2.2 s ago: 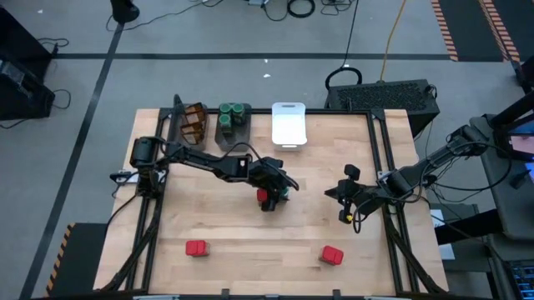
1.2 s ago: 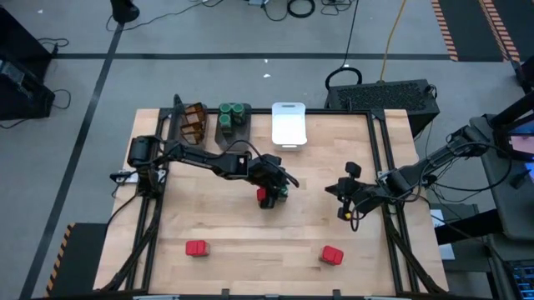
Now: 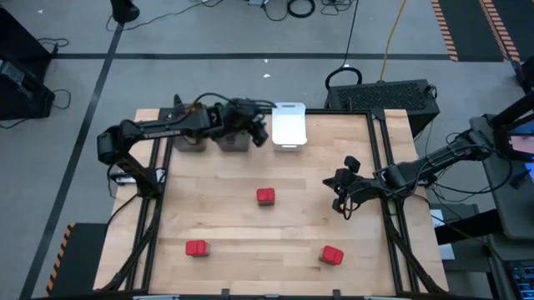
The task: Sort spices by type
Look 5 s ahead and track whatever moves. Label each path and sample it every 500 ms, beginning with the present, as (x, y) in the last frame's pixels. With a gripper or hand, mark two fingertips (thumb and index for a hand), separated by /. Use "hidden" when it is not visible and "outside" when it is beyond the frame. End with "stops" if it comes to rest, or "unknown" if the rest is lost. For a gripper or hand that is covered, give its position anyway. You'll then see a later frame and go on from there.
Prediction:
green-capped spice bottle: (246, 130) hidden hidden hidden hidden hidden hidden (236, 124) stops
robot's left gripper: (259, 115)/(267, 123) (240, 105)/(250, 110) (236, 108)/(247, 111) (236, 112)/(247, 115) (234, 111)/(246, 114) (234, 110)/(247, 113) (256, 123)/(264, 134) (268, 174)/(265, 189) (269, 188)/(266, 204) stops

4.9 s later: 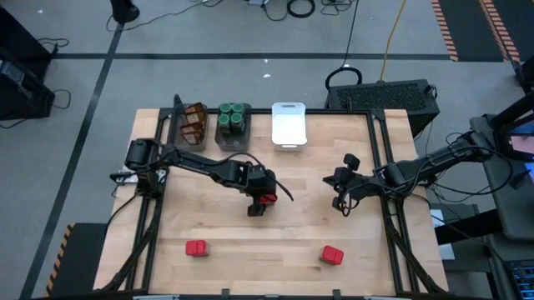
red-lidded spice jar: (267, 197) (268, 197) (272, 189) (279, 159) (286, 130) (291, 106) (287, 109) (283, 111) stops
human hand: outside outside outside outside outside (269, 276)/(265, 265) (265, 272)/(261, 259) (262, 269)/(258, 255) (266, 273)/(261, 258) (279, 291)/(275, 271) outside
robot's left gripper: (268, 186)/(267, 206) (268, 188)/(267, 203) (273, 182)/(272, 193) (287, 128)/(289, 140) (292, 99)/(295, 110) (290, 102)/(292, 111) (284, 103)/(285, 113) (281, 101)/(283, 113) (282, 102)/(284, 115) (295, 93)/(297, 108) (276, 110)/(277, 127)
robot's right gripper: (323, 180)/(323, 180) (324, 180)/(324, 180) (324, 179)/(324, 179) (324, 179)/(324, 179) (323, 182)/(323, 182) (322, 184)/(322, 184) (322, 184)/(322, 184) (322, 184)/(322, 184) (322, 184)/(322, 184) (322, 185)/(322, 185) (315, 188)/(315, 188)

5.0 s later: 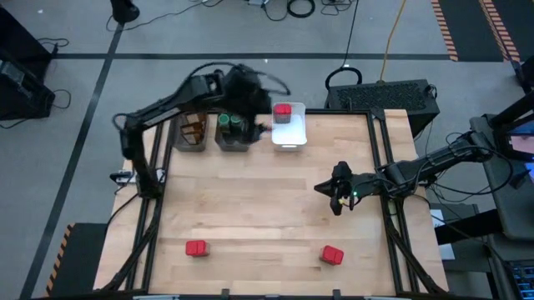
red-lidded spice jar: (197, 248) (197, 248) (197, 248) (197, 248) (197, 248) (198, 248) (200, 248) (205, 248) (218, 239) (258, 188) (272, 136)
robot's left gripper: (276, 110)/(277, 127) (215, 180)/(219, 196) (193, 226)/(191, 245) (196, 235)/(195, 253) (197, 236)/(198, 254) (196, 238)/(196, 256) (197, 238)/(197, 255) (197, 243)/(197, 257) (213, 238)/(213, 251) (253, 185)/(256, 197) (269, 126)/(273, 138)
robot's right gripper: (315, 188)/(315, 188) (314, 195)/(314, 195) (313, 195)/(313, 195) (311, 193)/(311, 193) (311, 189)/(311, 189) (311, 189)/(311, 189) (311, 189)/(311, 189) (311, 189)/(311, 189) (312, 190)/(312, 190) (311, 187)/(311, 187) (308, 154)/(308, 154)

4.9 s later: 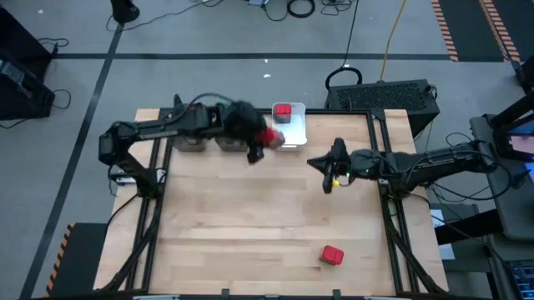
red-lidded spice jar: (270, 137) (277, 131) (284, 125) stops
robot's left gripper: (266, 135)/(270, 146) (278, 113)/(280, 123) (286, 115)/(287, 125) (282, 118)/(284, 127) (280, 114)/(282, 126) (281, 111)/(282, 124) (286, 141)/(285, 154) (307, 194)/(302, 210) (327, 228)/(319, 243) (333, 245)/(325, 260) (336, 244)/(329, 261)
robot's right gripper: (307, 163)/(307, 163) (306, 137)/(306, 137) (305, 134)/(305, 134) (304, 136)/(304, 136) (303, 138)/(303, 138) (303, 141)/(303, 141) (314, 155)/(314, 155) (327, 187)/(327, 187) (340, 206)/(340, 206) (346, 222)/(346, 222) (343, 233)/(343, 233)

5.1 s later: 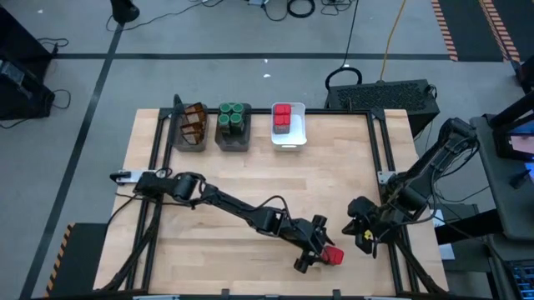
robot's left gripper: (335, 245)/(329, 262) (337, 245)/(332, 262) (334, 246)/(329, 263) (334, 245)/(329, 262) (336, 246)/(331, 262) (336, 245)/(331, 261) (336, 241)/(331, 258) (335, 241)/(329, 257) (335, 239)/(329, 254) stops
robot's right gripper: (343, 232)/(343, 232) (342, 232)/(342, 232) (342, 232)/(342, 232) (342, 232)/(342, 232) (342, 232)/(342, 232) (342, 232)/(342, 232) (357, 269)/(357, 269) (349, 275)/(349, 275) (347, 271)/(347, 271) (345, 263)/(345, 263) (350, 270)/(350, 270)

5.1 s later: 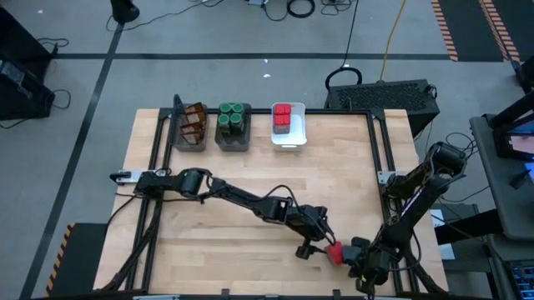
red-lidded spice jar: (335, 253) (333, 251) (332, 251) (331, 252) (330, 250) (327, 244) (328, 243) (327, 242) (325, 241) (326, 240) (326, 236)
robot's left gripper: (334, 235)/(327, 253) (334, 235)/(327, 253) (334, 234)/(326, 252) (333, 236)/(324, 254) (333, 236)/(323, 253) (333, 234)/(323, 250) (333, 231)/(323, 247) (333, 231)/(323, 248) (331, 233)/(320, 249) (329, 234)/(321, 247) (328, 224)/(322, 235)
robot's right gripper: (349, 276)/(349, 276) (343, 256)/(343, 256) (337, 242)/(337, 242) (340, 245)/(340, 245) (335, 267)/(335, 267) (334, 261)/(334, 261) (343, 247)/(343, 247) (330, 232)/(330, 232) (329, 218)/(329, 218) (332, 212)/(332, 212) (332, 208)/(332, 208)

